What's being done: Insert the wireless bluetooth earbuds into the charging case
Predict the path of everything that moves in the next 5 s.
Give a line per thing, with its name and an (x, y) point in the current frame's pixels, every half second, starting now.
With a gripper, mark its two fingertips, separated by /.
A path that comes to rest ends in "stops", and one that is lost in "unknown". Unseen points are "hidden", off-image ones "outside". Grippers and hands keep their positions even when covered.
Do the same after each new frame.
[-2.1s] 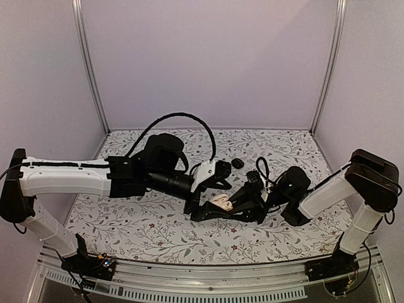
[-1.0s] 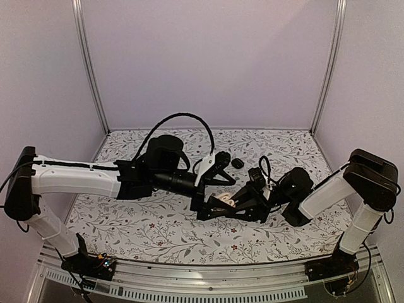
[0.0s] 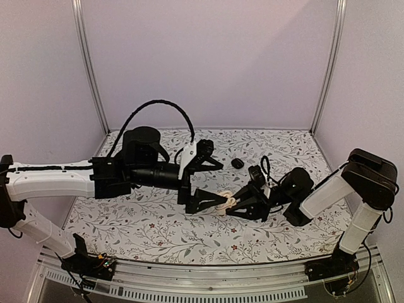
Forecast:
cream earbud charging case: (226, 201) (227, 198) (227, 194) (228, 192) (229, 194) (230, 193) (230, 192) (232, 190) (245, 180) stops
robot's left gripper: (223, 168)/(226, 201) (211, 169)/(221, 195) (212, 172)/(223, 198) (213, 174)/(226, 198) (213, 177)/(226, 199) (214, 179)/(227, 198) (218, 179)/(230, 199) (199, 153)/(214, 170) (194, 177)/(207, 185) (198, 198)/(207, 202) (199, 208)/(205, 211)
robot's right gripper: (227, 211)/(223, 205) (228, 202)/(226, 194) (227, 203)/(225, 195) (227, 203)/(225, 196) (229, 205)/(227, 197) (230, 204)/(228, 196) (230, 204)/(228, 196) (235, 196)/(234, 188) (247, 187)/(247, 181) stops

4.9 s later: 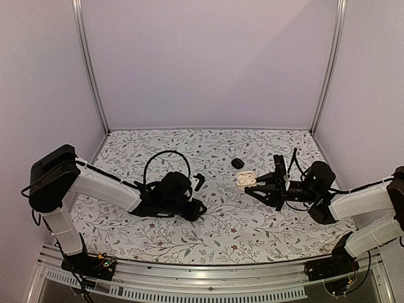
robot's left gripper: (199, 207)/(205, 210) (200, 208)/(204, 210) (196, 199)/(198, 200) (203, 195)/(209, 198) (213, 185)/(221, 191) (220, 191)/(224, 195) (214, 201)/(216, 203) (200, 207)/(208, 216) (200, 207)/(206, 216) (202, 209)/(207, 216) (203, 211)/(207, 217)

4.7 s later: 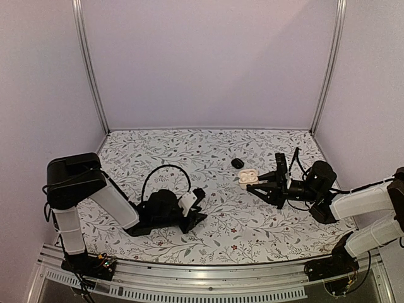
cream earbud charging case: (248, 178) (248, 178) (248, 178) (246, 180) (244, 180) (238, 182) (232, 189) (233, 189) (234, 186) (233, 188) (233, 189)
white wireless earbud: hidden hidden hidden hidden (211, 203) (216, 196) (224, 196) (228, 196) (229, 193) (231, 191) (232, 191)
robot's left gripper: (201, 210)/(206, 216) (204, 210)/(208, 216) (205, 212)/(207, 215) (207, 207)/(209, 209) (206, 203)/(207, 205) (210, 197)/(211, 199) (221, 194)/(222, 196) (224, 193)/(226, 193) (225, 194)/(226, 194) (227, 192)/(229, 191) (227, 192)/(229, 191)
robot's right gripper: (248, 187)/(248, 181) (248, 187)/(248, 181) (248, 187)/(248, 181) (248, 187)/(248, 181) (244, 191)/(244, 185) (237, 191)/(238, 184) (231, 196)/(232, 188) (229, 198)/(232, 190) (232, 193)/(235, 185) stops

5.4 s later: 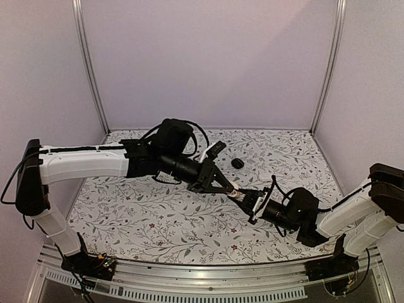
cream earbud charging case: (234, 191) (234, 190) (233, 189) (233, 189) (233, 191) (234, 191) (234, 191) (233, 189) (236, 186) stops
white wireless earbud: (234, 192) (234, 192) (234, 192) (234, 192) (234, 193) (234, 194) (234, 193) (234, 191) (237, 189) (240, 186) (242, 187)
robot's left gripper: (229, 190)/(231, 189) (230, 190)/(231, 190) (229, 191)/(231, 190) (229, 191)/(231, 190) (229, 192)/(231, 191) (229, 191)/(231, 190) (229, 190)/(233, 188) (230, 187)/(235, 184) (229, 184)/(235, 181) (231, 181)/(238, 179) (212, 157)/(219, 162)
robot's right gripper: (229, 196)/(232, 188) (229, 195)/(232, 188) (229, 194)/(233, 186) (229, 195)/(233, 187) (228, 196)/(232, 188) (228, 196)/(232, 189) (227, 197)/(231, 190) (228, 196)/(232, 188) (230, 194)/(234, 187) (235, 189)/(239, 182) (237, 193)/(239, 185)

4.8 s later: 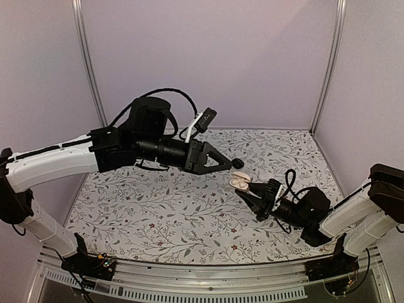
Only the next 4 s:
cream earbud charging case: (240, 181) (236, 188) (228, 185) (225, 182) (226, 177) (233, 171) (229, 180) stops
white wireless earbud: (242, 184) (241, 191) (234, 187) hidden hidden hidden hidden hidden hidden
robot's left gripper: (225, 166)/(231, 166) (208, 170)/(214, 180) (216, 178)/(218, 196) (219, 185)/(220, 204) (199, 155)/(212, 179) (177, 147)/(198, 161) (166, 152)/(187, 164) (157, 155)/(177, 160) (151, 153)/(172, 153)
robot's right gripper: (236, 190)/(240, 182) (234, 197)/(235, 189) (229, 196)/(227, 188) (225, 197)/(224, 190) (228, 176)/(229, 172) (233, 174)/(236, 173) (229, 181)/(232, 181) (230, 179)/(240, 179) (244, 145)/(260, 145)

